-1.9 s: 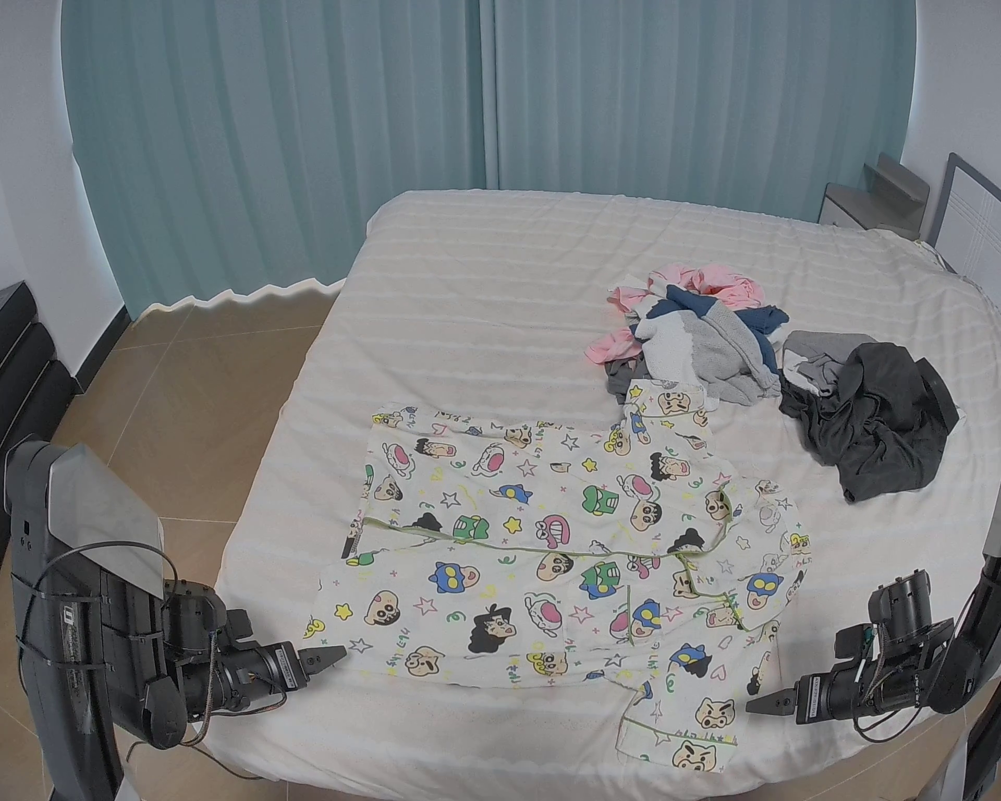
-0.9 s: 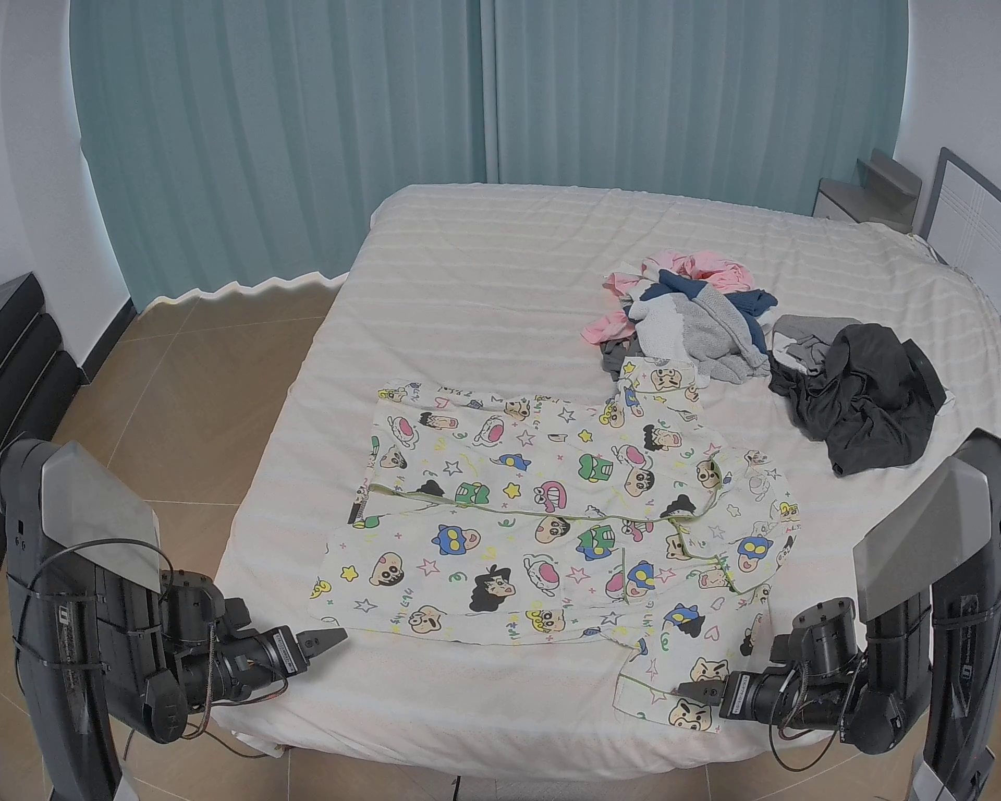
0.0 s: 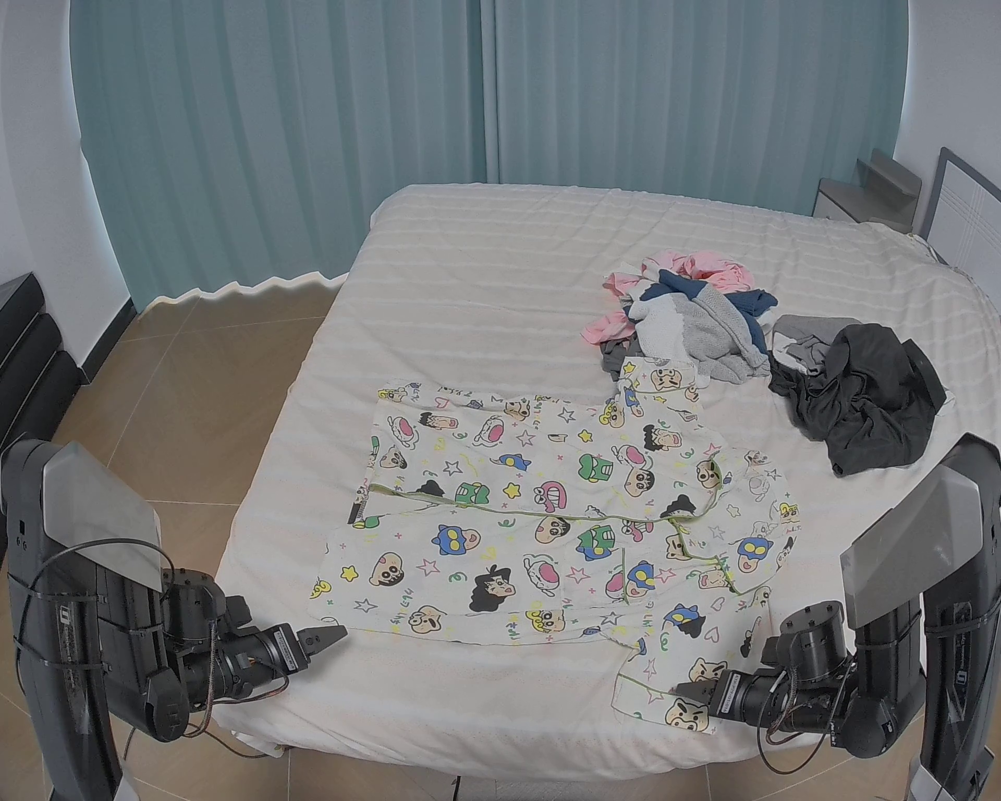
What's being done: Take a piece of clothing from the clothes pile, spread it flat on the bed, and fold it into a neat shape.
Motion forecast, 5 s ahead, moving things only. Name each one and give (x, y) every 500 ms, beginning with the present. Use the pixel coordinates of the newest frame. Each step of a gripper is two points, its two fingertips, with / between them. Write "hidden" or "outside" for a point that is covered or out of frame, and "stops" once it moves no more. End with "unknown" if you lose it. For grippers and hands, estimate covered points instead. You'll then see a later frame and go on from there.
white cartoon-print pajama shirt: (565, 527) (566, 529) (570, 532) (573, 536) (576, 538) (576, 538) (575, 539) (574, 544) (569, 555) stops
robot's left gripper: (292, 649)/(341, 630) (292, 649)/(340, 630) (292, 650)/(341, 631) (293, 653)/(341, 633) (305, 618)/(351, 592) (327, 610)/(377, 586) (346, 617)/(349, 616) (334, 640)/(336, 640) (321, 676)/(324, 676) (321, 668)/(324, 668) (294, 651)/(354, 649)
robot's right gripper: (679, 682)/(719, 691) (721, 691)/(724, 692) (755, 713)/(758, 713) (769, 716)/(772, 716) (770, 710)/(773, 710) (771, 700)/(774, 700) (772, 699)/(774, 699) (781, 718)/(783, 717) (781, 730)/(784, 729) (780, 734)/(783, 734) (752, 731)/(814, 723)

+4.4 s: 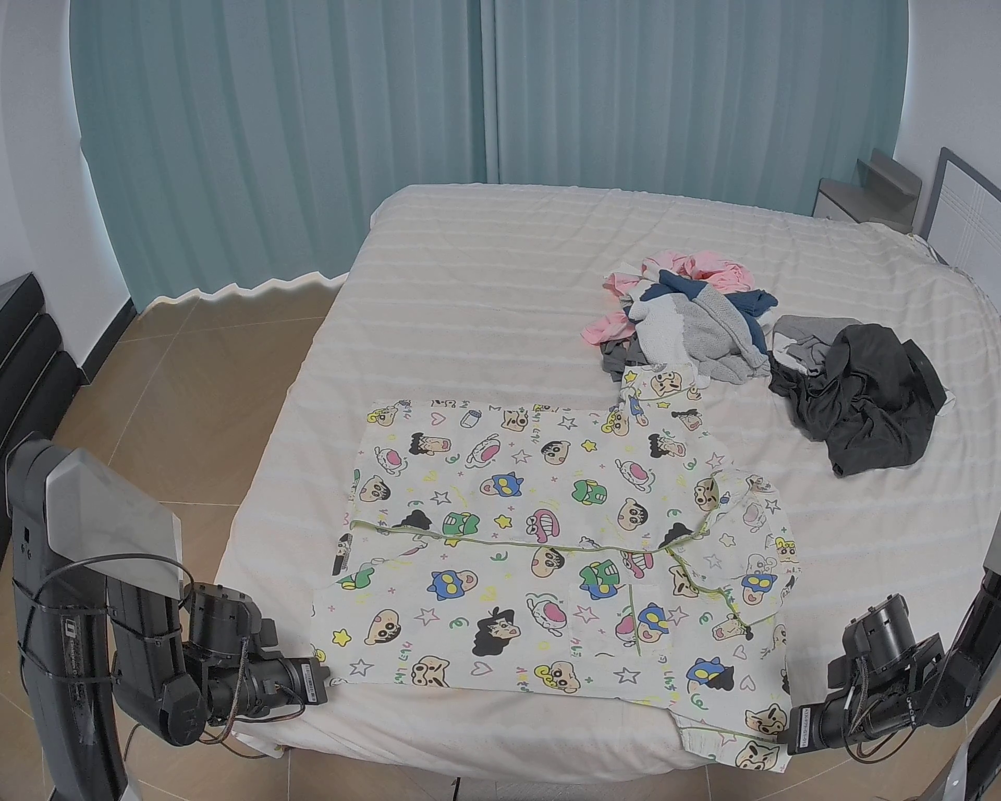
white cartoon-print pajama shirt: (568, 559) (565, 559) (565, 568) (565, 587) (568, 633) (568, 645) (568, 645) (568, 644) (568, 644) (568, 643) (567, 630)
robot's left gripper: (321, 669)/(323, 669) (298, 664)/(349, 662) (287, 614)/(342, 600) (280, 582)/(329, 561) (283, 581)/(332, 560) (290, 585)/(336, 558) stops
robot's right gripper: (780, 734)/(783, 733) (753, 734)/(811, 727) (769, 695)/(828, 693) (802, 583)/(851, 608) (784, 485)/(830, 525) (739, 430)/(785, 472) (703, 444)/(754, 469) (686, 445)/(735, 466) (704, 450)/(706, 451) (706, 428)/(712, 431) (699, 445)/(751, 468)

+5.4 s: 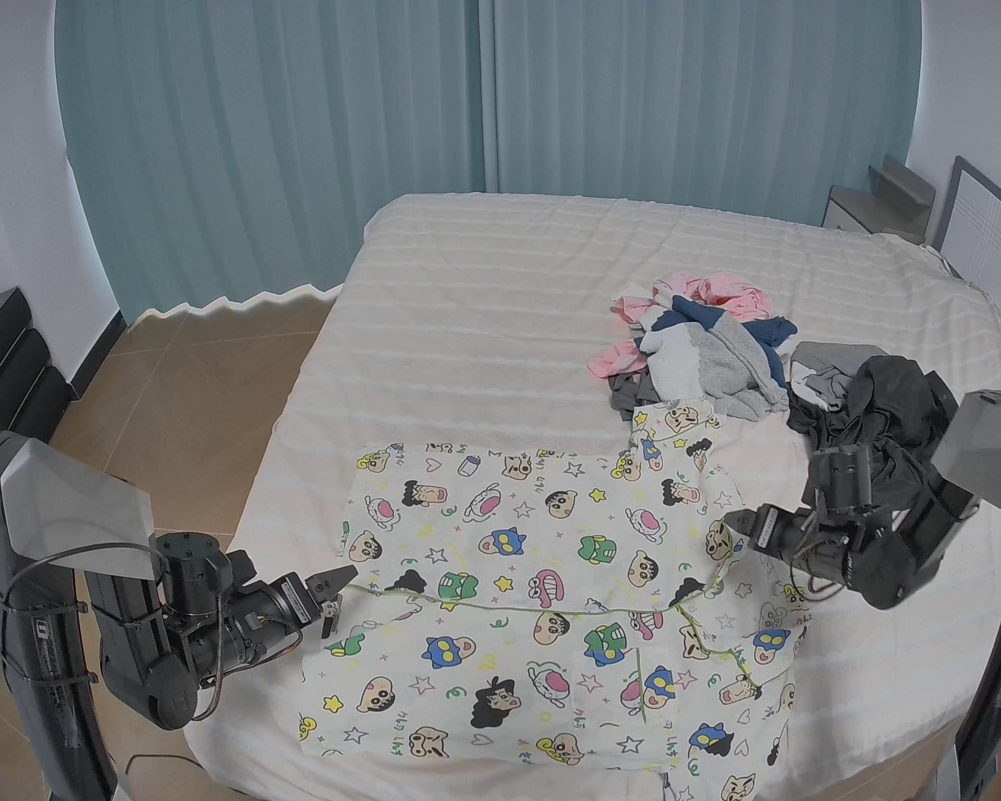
white cartoon-print pajama shirt: (566, 612) (563, 557) (560, 522) stops
robot's left gripper: (302, 596)/(349, 569) (296, 596)/(351, 571) (302, 614)/(359, 581) (334, 656)/(384, 612) (330, 641)/(376, 596) (326, 633)/(372, 587) (328, 627)/(374, 582) (329, 611)/(356, 581) (336, 600)/(338, 598) (324, 586)/(326, 584) (323, 590)/(325, 588)
robot's right gripper: (727, 510)/(784, 532) (758, 571)/(812, 597) (746, 598)/(801, 620) (745, 613)/(800, 634) (745, 612)/(799, 636) (746, 611)/(800, 635) (749, 607)/(801, 632) (746, 611)/(797, 638) (728, 649)/(784, 669) (701, 668)/(760, 676) (692, 697)/(754, 696)

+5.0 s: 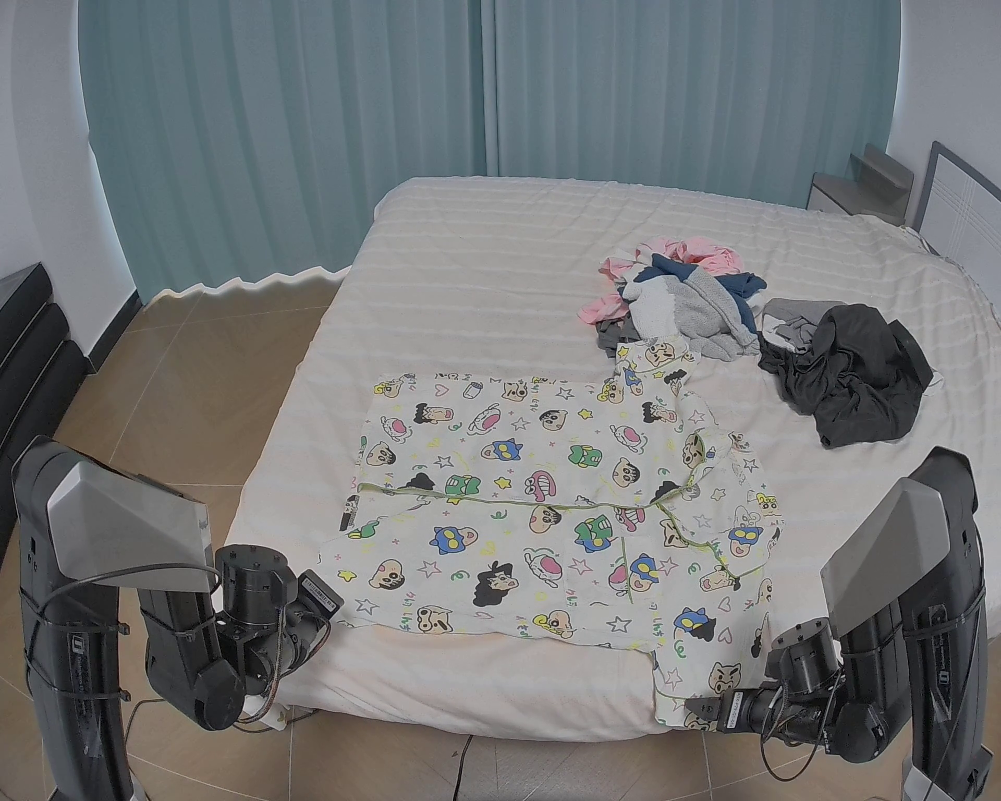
robot's left gripper: (323, 590)/(325, 588) (323, 591)/(325, 589) (323, 595)/(325, 593) (317, 612)/(319, 611) (326, 626)/(328, 625) (317, 633)/(336, 622) (303, 620)/(361, 597) (322, 626)/(376, 605) (347, 606)/(351, 605) (332, 612)/(334, 611) (326, 634)/(329, 633)
robot's right gripper: (692, 697)/(754, 696) (676, 688)/(734, 686) (714, 699)/(717, 699) (721, 687)/(724, 687) (735, 691)/(738, 691) (730, 689)/(733, 689) (726, 686)/(729, 685) (723, 683)/(727, 683) (725, 681)/(728, 681) (730, 686)/(733, 686) (751, 699)/(754, 699)

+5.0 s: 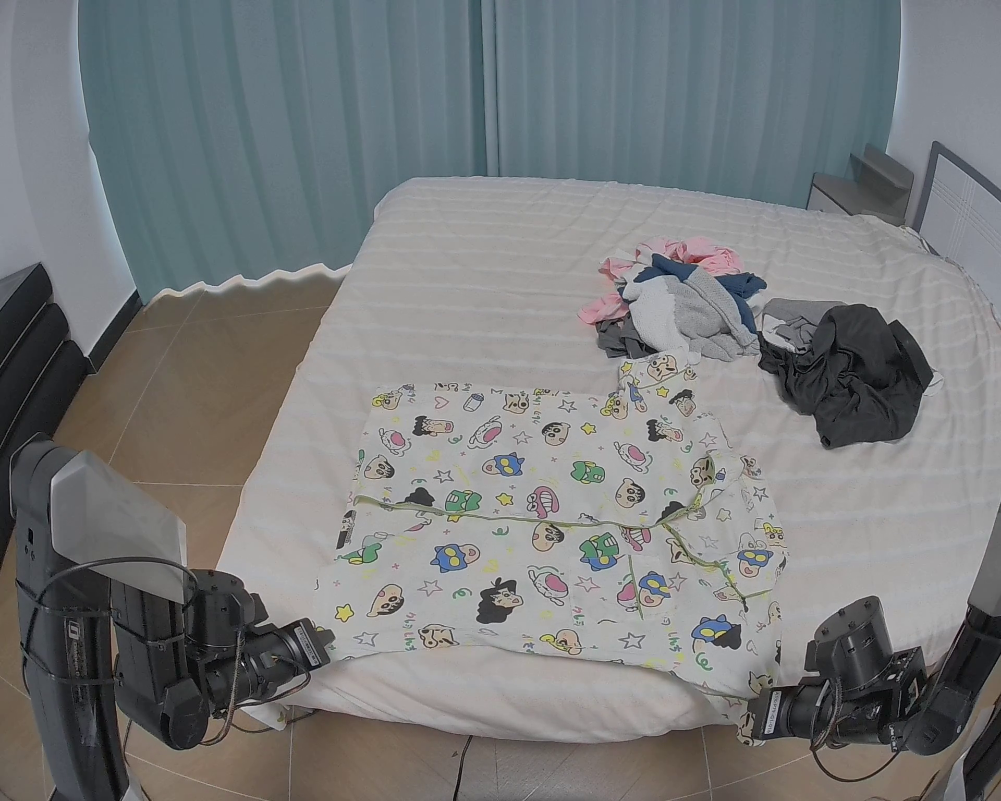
white cartoon-print pajama shirt: (565, 537) (565, 535) (564, 525) (563, 503) stops
robot's left gripper: (326, 634)/(329, 633) (318, 654)/(320, 653) (323, 579)/(325, 578) (336, 497)/(339, 496) (353, 494)/(356, 492) (326, 503)/(370, 465) (286, 492)/(321, 439) (314, 570)/(337, 497) (326, 587)/(345, 523) (331, 610)/(354, 548) (330, 612)/(353, 550)
robot's right gripper: (751, 699)/(754, 699) (758, 708)/(761, 708) (758, 624)/(761, 625) (749, 561)/(752, 562) (735, 529)/(737, 530) (714, 507)/(761, 534) (745, 491)/(783, 534) (731, 513)/(765, 564) (706, 510)/(736, 564) (707, 527)/(716, 542) (705, 540)/(706, 542)

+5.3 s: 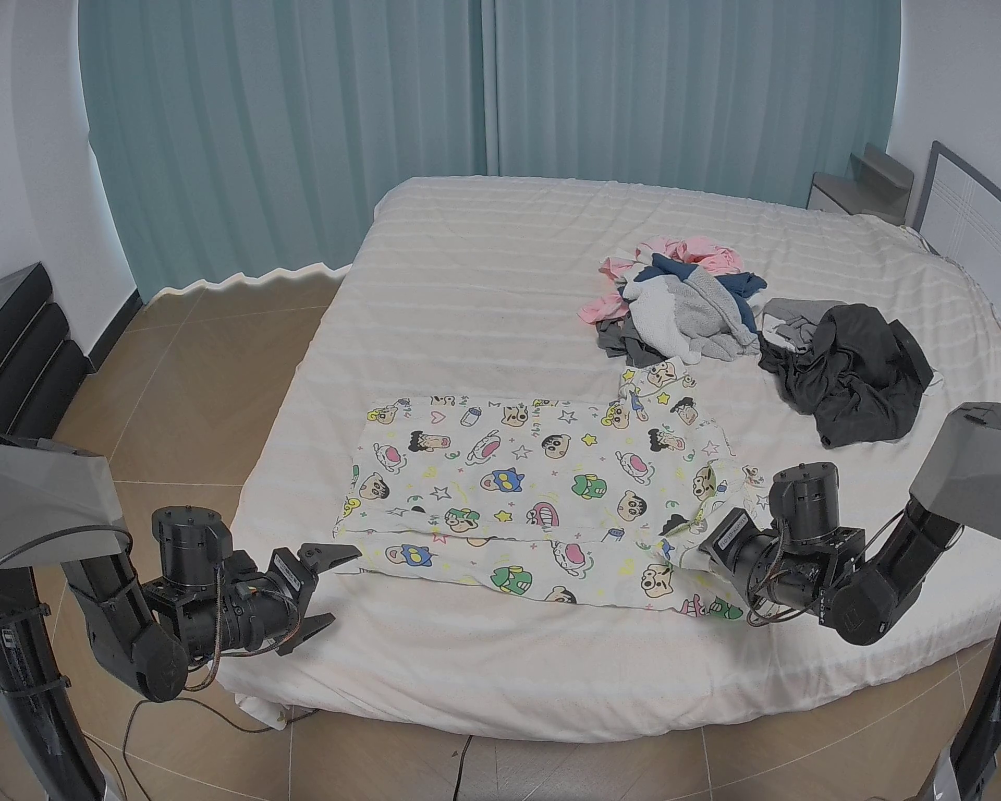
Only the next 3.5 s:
robot's right gripper: (702, 538)/(703, 541) (700, 538)/(702, 540) (691, 558)/(694, 563) (683, 545)/(725, 602) (710, 535)/(747, 597) (731, 533)/(761, 597) (743, 558)/(754, 582) (755, 570)/(756, 573)

